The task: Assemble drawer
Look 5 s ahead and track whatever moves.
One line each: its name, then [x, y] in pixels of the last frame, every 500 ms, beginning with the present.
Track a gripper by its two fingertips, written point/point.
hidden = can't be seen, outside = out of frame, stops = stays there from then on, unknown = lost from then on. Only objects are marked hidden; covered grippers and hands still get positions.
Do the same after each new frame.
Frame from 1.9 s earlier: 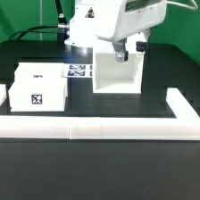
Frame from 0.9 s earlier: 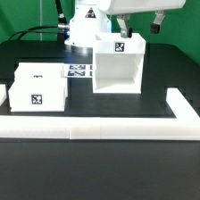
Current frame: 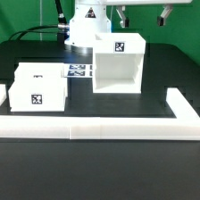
white drawer housing: [118, 63] [118, 63] [118, 64] [117, 64] [116, 64] [118, 75] [119, 84] [119, 88] [119, 85] [126, 83] [137, 81]
gripper: [128, 26]/[157, 25] [127, 34]/[154, 33] [129, 40]/[146, 40] [137, 40]/[138, 40] [137, 40]/[138, 40] [142, 48]/[143, 48] [145, 57]/[147, 57] [147, 59]/[149, 59] [152, 60]/[154, 60] [154, 59]/[156, 59] [159, 59]/[160, 59]

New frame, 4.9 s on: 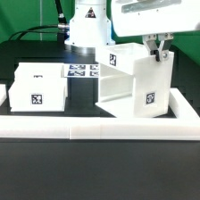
white drawer housing: [135, 81] [145, 81] [149, 83] [154, 88] [156, 89] stops
gripper: [158, 59]/[159, 59] [162, 59]/[163, 59] [166, 62]/[167, 62] [172, 68]/[173, 68] [172, 69]/[176, 70] [166, 68]/[183, 72] [165, 65]/[185, 69] [154, 44]/[184, 42] [132, 43]/[171, 41] [119, 45]/[156, 39] [63, 53]/[98, 48]

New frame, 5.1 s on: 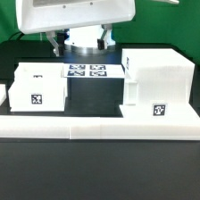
white drawer with knob: [38, 94] [38, 94] [38, 94] [38, 94] [38, 95] [39, 95] [42, 92] [48, 86] [51, 88] [57, 92] [63, 94]
gripper: [64, 53]/[99, 48] [52, 63]/[85, 59] [48, 81]/[80, 77] [47, 94]/[78, 91] [53, 96]/[71, 94] [61, 95]/[63, 95] [61, 95]/[63, 95] [68, 82]/[70, 82] [66, 83]/[68, 83] [64, 85]/[65, 85] [67, 88]/[68, 87]

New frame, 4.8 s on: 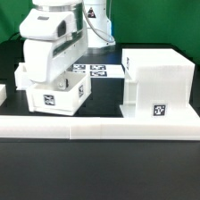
white drawer housing: [157, 89] [157, 89] [157, 89] [157, 89] [157, 89] [157, 89] [160, 89] [160, 89] [160, 89] [162, 88] [161, 88]
white drawer with knob: [59, 93] [70, 96] [82, 98] [94, 100] [104, 102] [107, 103] [111, 105] [113, 106] [114, 106] stops
gripper: [63, 86]/[64, 85] [69, 88]/[70, 88] [81, 95]/[81, 95] [81, 96]/[81, 95] [94, 97]/[94, 96] [95, 99]/[95, 98] [99, 101]/[99, 100] [102, 101]/[102, 100] [105, 101]/[105, 100] stops

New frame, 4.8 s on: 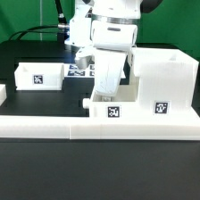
white drawer with knob: [115, 104] [113, 105] [112, 105] [112, 106] [112, 106] stops
gripper: [106, 101]/[106, 100] [105, 101]/[105, 100] [105, 101]/[105, 100] [104, 101]/[104, 101] [103, 102]/[103, 101] [104, 105]/[104, 95] [98, 88]/[99, 79] [86, 86]/[87, 77] [61, 94]/[59, 83] [63, 101]/[59, 89] [75, 104]/[70, 92]

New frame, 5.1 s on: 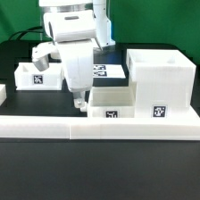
white drawer with knob: [112, 107] [119, 108] [127, 107] [127, 107] [144, 107] [148, 107] [152, 107] stops
gripper: [78, 104]/[74, 92] [87, 105]/[83, 93] [97, 105]/[94, 93] [96, 106]/[96, 93] [115, 109]/[109, 96] [123, 110]/[115, 98] [115, 107]/[109, 94] [88, 88]/[88, 79] [82, 76]/[83, 70] [55, 67]/[68, 63] [47, 66]/[70, 63]

